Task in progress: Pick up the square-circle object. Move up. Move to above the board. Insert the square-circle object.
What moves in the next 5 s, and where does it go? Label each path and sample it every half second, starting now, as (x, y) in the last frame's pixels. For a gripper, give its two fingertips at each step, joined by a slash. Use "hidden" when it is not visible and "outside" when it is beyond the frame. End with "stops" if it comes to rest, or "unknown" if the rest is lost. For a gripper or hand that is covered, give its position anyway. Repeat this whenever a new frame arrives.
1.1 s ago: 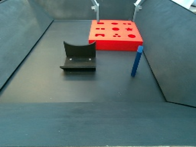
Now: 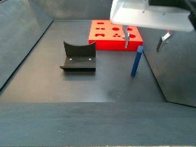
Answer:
blue square-circle peg: (137, 61) (138, 61) (139, 61) (138, 61) (137, 59) (137, 48) (139, 34) (137, 19) (135, 3) hidden hidden
gripper: (128, 47)/(156, 50) (127, 54)/(153, 59) (134, 57)/(145, 59) (133, 57)/(145, 59) (131, 55)/(143, 57) (134, 45)/(146, 47) (133, 31)/(145, 33) (133, 7)/(147, 10) outside outside outside

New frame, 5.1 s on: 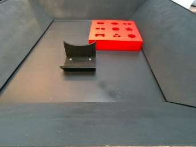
blue square-circle peg: hidden hidden (112, 0) (118, 4) (122, 7) (124, 8) (123, 9) (127, 11) (130, 13) (129, 15) (127, 17)
gripper: outside outside outside outside (121, 4)/(126, 5) (122, 4)/(125, 6) (123, 4)/(123, 6) (127, 7)/(128, 9) (129, 8)/(130, 10) (128, 11)/(129, 14) (127, 14)/(127, 16)

